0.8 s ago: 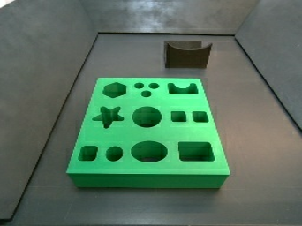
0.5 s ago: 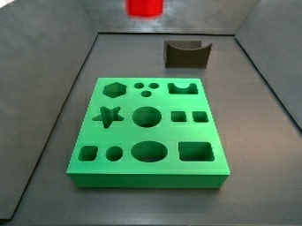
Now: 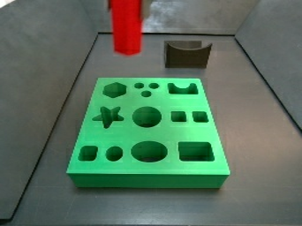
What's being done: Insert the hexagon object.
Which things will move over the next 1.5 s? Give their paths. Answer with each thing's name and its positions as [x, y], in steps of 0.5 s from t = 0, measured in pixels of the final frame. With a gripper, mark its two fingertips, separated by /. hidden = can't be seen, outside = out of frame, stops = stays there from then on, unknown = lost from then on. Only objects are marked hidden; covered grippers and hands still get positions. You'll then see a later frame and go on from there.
red hexagonal peg: [126, 21] [118, 47] [111, 69] [111, 77]
robot gripper: [109, 11]/[144, 19] [102, 39]/[133, 47] [97, 64]/[124, 72] [98, 73]/[125, 80]

